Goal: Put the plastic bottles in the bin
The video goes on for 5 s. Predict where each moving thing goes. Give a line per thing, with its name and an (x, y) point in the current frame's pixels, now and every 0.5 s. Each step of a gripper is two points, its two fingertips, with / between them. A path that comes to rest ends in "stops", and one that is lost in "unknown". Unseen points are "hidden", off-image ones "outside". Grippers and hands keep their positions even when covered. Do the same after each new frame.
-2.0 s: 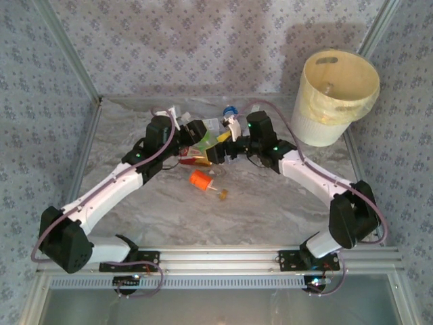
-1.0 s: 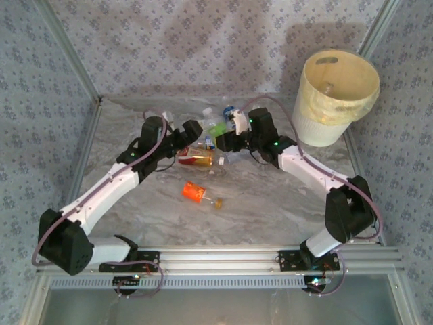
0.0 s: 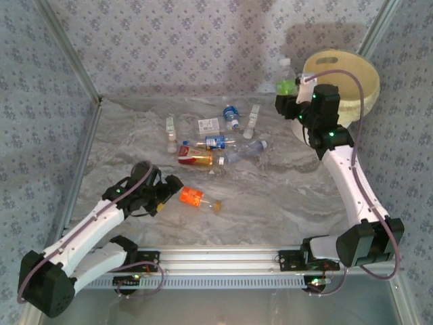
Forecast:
green-label bottle: (286, 87) (348, 51) (350, 60) hidden hidden hidden hidden hidden hidden hidden hidden
orange-label bottle: (199, 199) (199, 198) (200, 197) (200, 196) (200, 196) (200, 197) (200, 196) (205, 186) (209, 176) (215, 152) (217, 127)
robot's left gripper: (164, 204)/(180, 187) (173, 209)/(190, 194) (173, 210)/(190, 195) (171, 210)/(189, 195) (170, 207)/(187, 192) (177, 203)/(194, 187) (184, 202)/(201, 186) (190, 196)/(203, 186) (197, 182)/(208, 174) (209, 139)/(220, 135) (217, 119)/(226, 117)
robot's right gripper: (279, 96)/(291, 95) (337, 57)/(351, 60) (344, 66)/(358, 72) (337, 68)/(362, 77) (314, 72)/(342, 78) (269, 107)/(295, 104) (276, 114)/(304, 112) (278, 119)/(307, 116) (277, 124)/(304, 122) (250, 145)/(271, 138) (223, 152)/(238, 142)

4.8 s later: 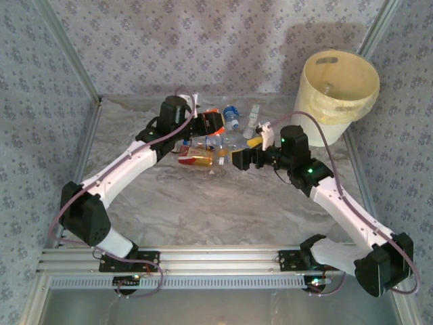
orange-label bottle: (215, 129) (222, 123) (225, 125) (237, 129) (279, 109) (326, 78) (346, 68) (336, 85) (331, 95) hidden hidden
robot's left gripper: (212, 122)/(223, 119) (221, 112)/(229, 111) (225, 115)/(232, 114) (218, 118)/(233, 115) (187, 125)/(207, 118) (174, 139)/(195, 129) (170, 142)/(190, 131) (167, 144)/(187, 133) (165, 147)/(184, 134) (166, 150)/(184, 136) (169, 155)/(186, 140)
robot's right gripper: (231, 153)/(248, 144) (214, 139)/(228, 131) (214, 132)/(222, 128) (225, 135)/(234, 131) (266, 125)/(279, 126) (314, 80)/(327, 84) (344, 62)/(356, 70) (354, 65)/(375, 74) (353, 67)/(376, 76) (318, 81)/(347, 88) (271, 123)/(297, 124)

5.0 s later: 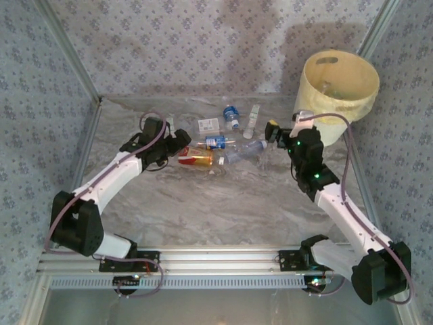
red and gold label bottle: (199, 157) (199, 157) (199, 157) (200, 157) (201, 156) (204, 148) (216, 148) (222, 148) (223, 146) (225, 144) (248, 133)
robot's left gripper: (169, 154)/(186, 140) (170, 156)/(186, 140) (177, 164)/(189, 146) (179, 167)/(190, 150) (182, 162)/(191, 147) (183, 147)/(195, 135) (198, 135)/(213, 132) (206, 133)/(221, 132) (207, 130)/(223, 128) (203, 122)/(222, 118) (164, 130)/(181, 115)
robot's right gripper: (273, 121)/(299, 123) (259, 134)/(285, 135) (265, 134)/(291, 136) (265, 136)/(291, 138) (258, 139)/(284, 138) (234, 148)/(255, 140) (219, 148)/(236, 140) (212, 157)/(226, 151) (215, 154)/(225, 149) (218, 155)/(229, 150) (236, 143)/(249, 141)

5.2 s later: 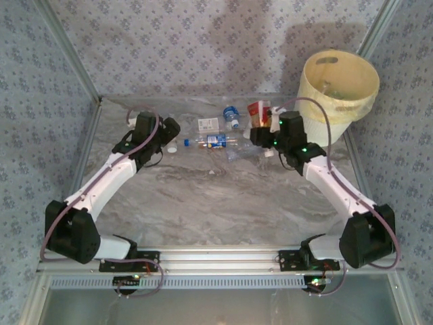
red and gold label bottle: (262, 125) (295, 99) (328, 73) (344, 66) hidden hidden (349, 100) stops
clear bluish bottle with white cap: (246, 151) (246, 151) (246, 151) (246, 151) (246, 151) (246, 151) (246, 151) (246, 151) (251, 155) (263, 165) (272, 160)
robot's left gripper: (156, 142)/(173, 126) (155, 151)/(173, 137) (153, 155)/(171, 140) (152, 157)/(169, 141) (151, 159)/(168, 143) (152, 164)/(169, 148) (151, 163)/(168, 148) (148, 167)/(164, 151) (145, 170)/(161, 154) stops
robot's right gripper: (253, 132)/(267, 131) (294, 92)/(310, 94) (328, 61)/(343, 68) (333, 62)/(354, 71) (330, 62)/(357, 72) (299, 78)/(325, 82) (256, 125)/(277, 133) (243, 136)/(258, 153) (245, 143)/(256, 159) (259, 159)/(267, 170) (261, 157)/(270, 163)

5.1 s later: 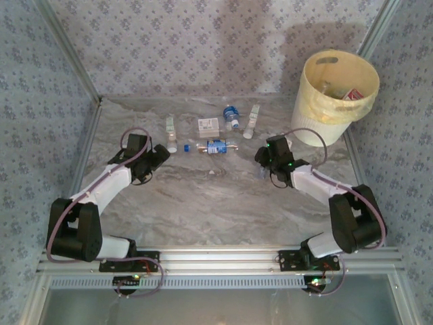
clear bluish bottle with white cap: (273, 158) (273, 127) (316, 92) (351, 65) (346, 78) (330, 91) (325, 90) stops
robot's left gripper: (148, 171)/(164, 155) (148, 171)/(164, 155) (149, 171)/(164, 155) (149, 172)/(164, 155) (149, 172)/(164, 155) (150, 172)/(165, 156) (149, 163)/(167, 150) (151, 154)/(171, 144) (161, 147)/(178, 141) (167, 149)/(179, 147) (166, 150)/(175, 148)
robot's right gripper: (260, 154)/(269, 159) (267, 125)/(276, 127) (313, 78)/(323, 82) (346, 62)/(357, 67) (357, 67)/(374, 74) (352, 73)/(380, 83) (329, 84)/(357, 94) (300, 124)/(318, 134) (300, 123)/(318, 133) (299, 125)/(316, 136) (292, 126)/(309, 136)

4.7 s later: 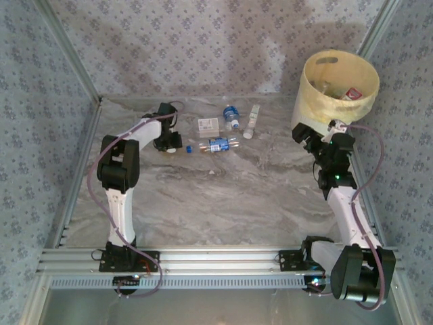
slim clear bottle with pale label: (171, 134) (166, 139) (187, 138) (205, 138) (211, 142) (223, 137) (263, 111) (303, 85) (326, 74) (319, 84) (311, 87)
cream bin with yellow liner: (334, 97) (334, 97) (334, 97) (334, 97) (334, 97) (334, 97) (334, 97) (334, 97) (334, 97) (330, 98) (323, 100)
robot's left gripper: (167, 148)/(177, 147) (164, 152)/(173, 150) (186, 151)/(195, 151) (201, 154)/(210, 156) (207, 157)/(215, 160) (209, 159)/(218, 162) (211, 146)/(231, 155) (181, 139)/(205, 140) (173, 144)/(197, 142) (164, 147)/(187, 142) (162, 149)/(185, 144)
robot's right gripper: (299, 125)/(316, 136) (281, 128)/(297, 137) (251, 122)/(264, 131) (226, 128)/(237, 134) (213, 127)/(225, 132) (212, 127)/(219, 131) (242, 116)/(249, 119) (314, 55)/(326, 60) (337, 53)/(351, 61) (318, 62)/(331, 68) (301, 63)/(318, 69)

